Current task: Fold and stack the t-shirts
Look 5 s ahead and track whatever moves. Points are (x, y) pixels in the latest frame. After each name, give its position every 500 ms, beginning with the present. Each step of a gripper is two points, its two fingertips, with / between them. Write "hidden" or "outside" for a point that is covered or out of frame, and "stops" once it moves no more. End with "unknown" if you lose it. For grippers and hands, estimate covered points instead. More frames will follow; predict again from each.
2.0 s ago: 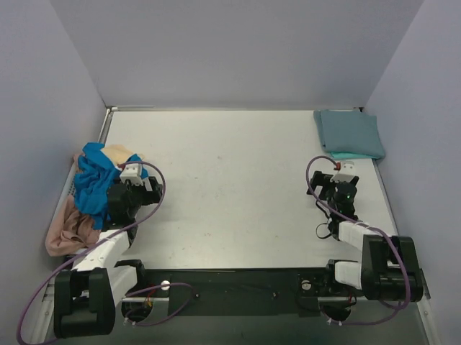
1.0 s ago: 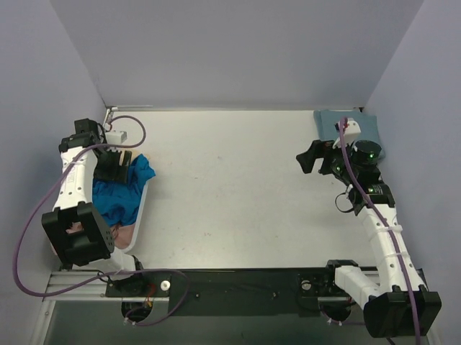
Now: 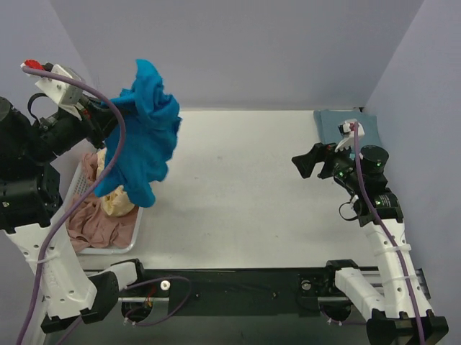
bright blue t-shirt: (140, 137) (223, 188) (250, 183) (250, 183) (250, 183) (249, 184) (251, 187) (271, 195) (271, 190) (260, 135) (239, 127)
robot's left gripper: (130, 103)/(130, 103) (235, 132)/(235, 132) (252, 138)/(265, 149) (150, 126)/(169, 129) (131, 132)/(151, 134) (131, 132)/(151, 134) (148, 137)/(164, 140) (228, 192)/(235, 207) (235, 181)/(239, 187) (204, 78)/(204, 78) (201, 124)/(205, 133)
robot's right gripper: (293, 158)/(317, 152) (297, 146)/(322, 145) (296, 170)/(320, 171) (217, 203)/(228, 190) (212, 211)/(219, 197) (213, 205)/(214, 203) (265, 142)/(267, 141) (315, 161)/(318, 160) (322, 157)/(324, 156) (345, 88)/(348, 87) (334, 107)/(337, 106)

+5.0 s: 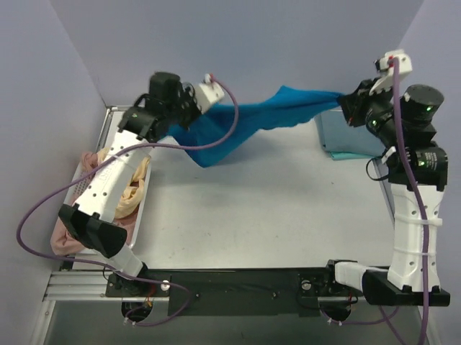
bright blue t-shirt: (238, 124) (251, 164) (249, 165) (249, 165) (251, 162) (252, 147) (244, 156) (247, 155) (237, 106) (256, 43) (244, 137)
robot's left gripper: (199, 111)/(201, 114) (202, 200)/(203, 210) (203, 170)/(210, 175) (202, 167)/(209, 172) (203, 167)/(203, 167) (161, 102)/(161, 102) (146, 119)/(146, 119) (112, 72)/(112, 72) (135, 47)/(135, 47) (139, 17)/(139, 17) (162, 148)/(162, 148)
robot's right gripper: (339, 97)/(341, 96) (318, 161)/(320, 161) (318, 164)/(320, 164) (317, 166)/(319, 166) (320, 166)/(323, 166) (362, 125)/(365, 125) (360, 142)/(363, 142) (404, 104)/(409, 104) (348, 24)/(351, 24) (391, 4)/(394, 4) (316, 166)/(318, 166)

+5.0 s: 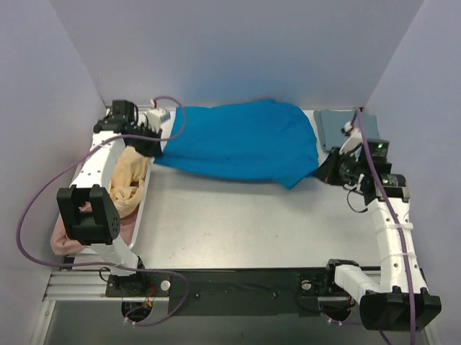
bright blue t-shirt: (243, 142) (243, 187) (241, 189) (241, 188) (241, 186) (242, 181) (241, 174) (241, 171) stops
robot's left gripper: (162, 155)/(162, 155) (157, 209)/(157, 209) (154, 217)/(158, 231) (163, 230)/(162, 244) (162, 234)/(162, 234) (167, 219)/(167, 219) (166, 196)/(166, 196) (165, 189)/(165, 189) (166, 183)/(166, 183) (154, 159)/(160, 167) (162, 170)/(167, 180)
robot's right gripper: (313, 173)/(314, 174) (299, 241)/(301, 243) (305, 246)/(307, 248) (312, 235)/(314, 237) (316, 228)/(318, 230) (319, 218)/(321, 219) (312, 175)/(314, 176) (302, 157)/(304, 157) (300, 154)/(302, 153) (296, 148)/(306, 146) (310, 164)/(328, 168)

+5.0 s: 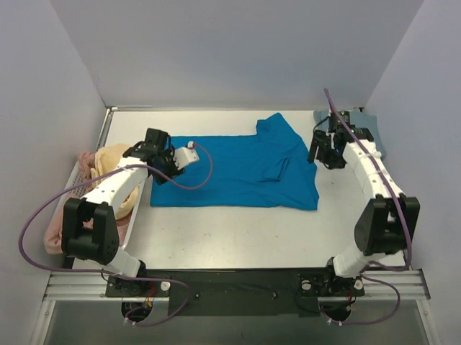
bright blue t-shirt: (240, 170) (240, 169) (241, 174) (240, 197) stops
robot's left gripper: (162, 169)/(167, 179) (162, 195)/(162, 198) (161, 199)/(161, 199) (156, 230)/(157, 234) (176, 201)/(178, 212) (268, 206)/(269, 217) (277, 210)/(277, 212) (277, 207)/(277, 217) (273, 207)/(273, 207) (260, 191)/(261, 192) (244, 174)/(247, 178)
robot's right gripper: (310, 163)/(328, 167) (310, 206)/(318, 211) (322, 214)/(323, 215) (335, 219)/(341, 226) (318, 199)/(320, 201) (303, 227)/(305, 229) (303, 227)/(305, 228) (304, 227)/(305, 228) (303, 227)/(305, 228) (302, 226)/(303, 228) (311, 222)/(312, 223)

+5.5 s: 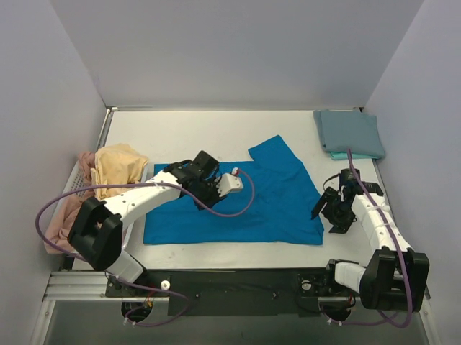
bright blue t-shirt: (238, 201) (243, 203) (253, 208) (254, 210) stops
robot's left gripper: (210, 204)/(211, 207) (177, 222)/(178, 225) (179, 237)/(179, 241) (175, 184)/(179, 193) (159, 165)/(167, 174) (163, 169)/(168, 178) (172, 180)/(172, 180) (166, 183)/(166, 183) (173, 189)/(173, 189) stops
robot's right gripper: (313, 219)/(329, 231) (312, 237)/(314, 239) (332, 236)/(334, 239) (342, 185)/(361, 201) (290, 145)/(307, 146) (298, 158)/(303, 158) (296, 162)/(298, 162) (305, 177)/(307, 177) (285, 130)/(309, 132) (276, 143)/(293, 146) (285, 146)/(287, 146)

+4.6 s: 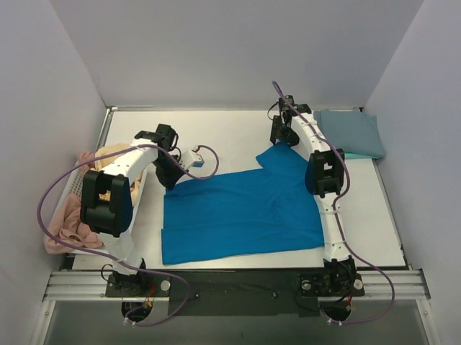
bright blue t-shirt: (254, 211) (254, 212) (253, 213) (252, 225) (251, 223) (252, 224) stops
robot's left gripper: (172, 189)/(172, 189) (172, 185)/(172, 185) (170, 192)/(170, 192) (165, 207)/(165, 207) (167, 193)/(167, 193) (166, 224)/(166, 224) (166, 218)/(168, 230) (176, 213)/(176, 213) (172, 220)/(172, 220) (188, 189)/(190, 194) (286, 194)/(286, 204)
robot's right gripper: (276, 145)/(289, 147) (286, 147)/(288, 147) (306, 166)/(308, 166) (317, 209)/(320, 210) (327, 191)/(329, 192) (325, 211)/(327, 212) (318, 210)/(335, 214) (299, 196)/(301, 196) (294, 216)/(296, 216) (307, 209)/(310, 210) (322, 188)/(326, 191)

